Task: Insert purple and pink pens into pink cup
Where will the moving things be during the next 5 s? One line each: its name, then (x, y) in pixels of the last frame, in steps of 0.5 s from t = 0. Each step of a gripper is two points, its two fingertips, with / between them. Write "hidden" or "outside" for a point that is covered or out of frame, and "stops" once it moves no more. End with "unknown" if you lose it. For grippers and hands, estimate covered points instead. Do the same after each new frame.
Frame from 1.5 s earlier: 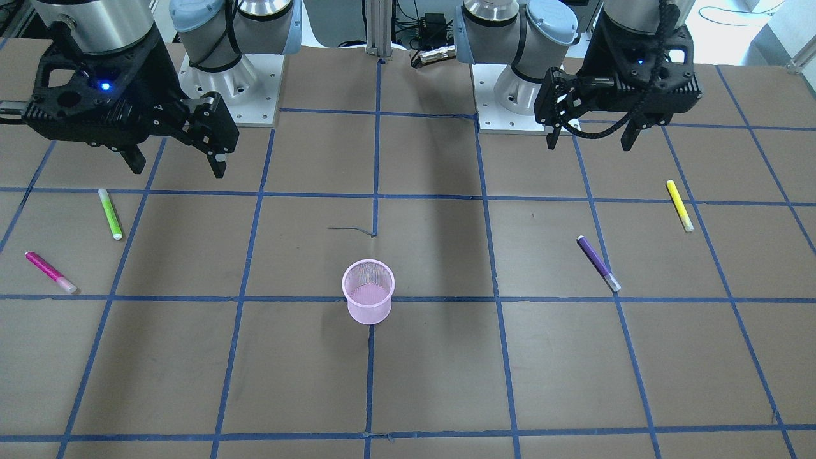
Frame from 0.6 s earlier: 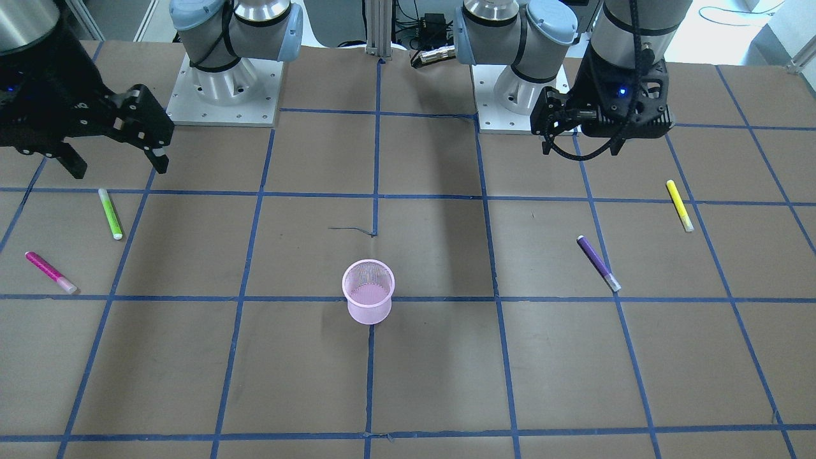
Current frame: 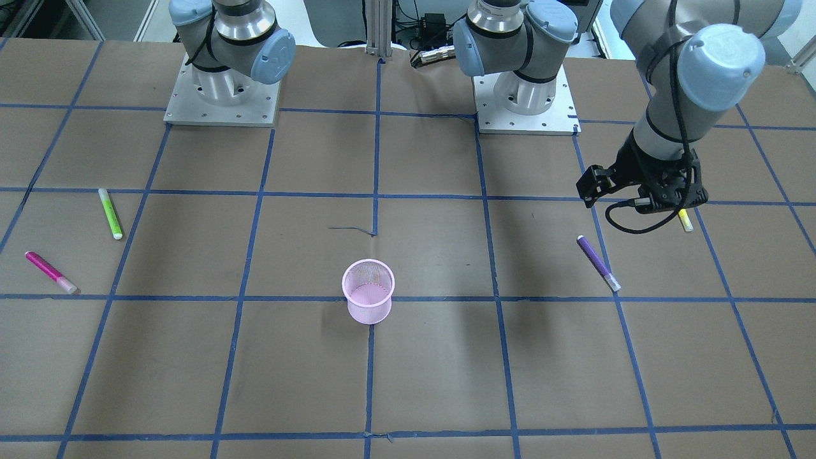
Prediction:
pink pen: (51, 272) (51, 272) (51, 272) (51, 272) (51, 272) (51, 272) (45, 272) (45, 274) (129, 275) (214, 275) (262, 271)
purple pen: (598, 263) (598, 263) (598, 263) (599, 263) (600, 264) (601, 265) (603, 267) (605, 269) (609, 270) stops
robot's left gripper: (638, 194)/(588, 201) (633, 224)/(593, 233) (612, 220)/(577, 233) (606, 227)/(575, 245) (602, 233)/(573, 250) (592, 241)/(578, 249) (588, 247)/(583, 250) (593, 248)/(587, 251) (595, 246)/(589, 249) (598, 246)/(592, 249) (606, 246)/(600, 249)
robot's right gripper: outside outside outside (32, 242)/outside (43, 242)/(7, 275) (39, 253)/(19, 271) (29, 259)/(21, 265) (2, 252)/outside (63, 250)/(52, 257) (200, 250)/(189, 256) (293, 247)/(282, 252)

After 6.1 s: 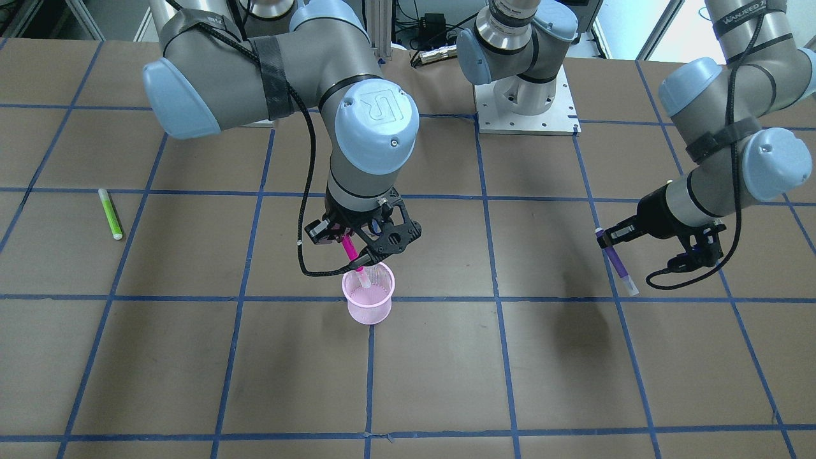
pink pen: (356, 261) (359, 270) (363, 279) (367, 288) stops
purple pen: (617, 261) (581, 265) (545, 269) (508, 273) (457, 262) (406, 252) (366, 247) (367, 264) (368, 281) (369, 289) (370, 287)
robot's left gripper: (606, 240)/(600, 243) (595, 243)/(589, 245) (582, 247)/(576, 249) (501, 250)/(497, 252) (401, 223)/(398, 227) (363, 214)/(360, 221) (356, 226)/(353, 233) (357, 239)/(355, 247) (360, 245)/(357, 254) (374, 245)/(364, 272) (450, 281)/(443, 319)
robot's right gripper: (345, 232)/(336, 237) (352, 236)/(333, 247) (347, 235)/(293, 262) (273, 182)/(208, 200) (234, 174)/(165, 184) (221, 161)/(151, 167) (213, 158)/(142, 162) (216, 158)/(146, 163) (226, 161)/(158, 165) stops

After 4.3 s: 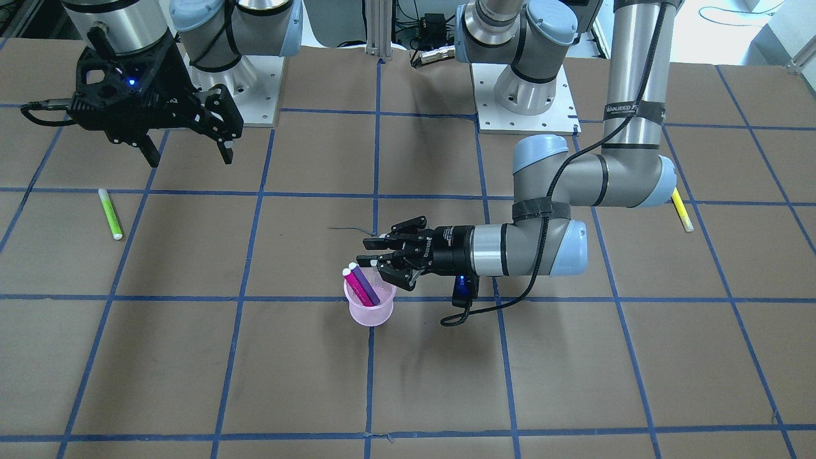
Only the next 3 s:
robot's left gripper: (364, 245)/(358, 260) (414, 266)/(403, 302) (487, 290)/(478, 327) (572, 280)/(541, 307) (583, 211)/(526, 225) (594, 170)/(530, 169) (596, 170)/(533, 167)

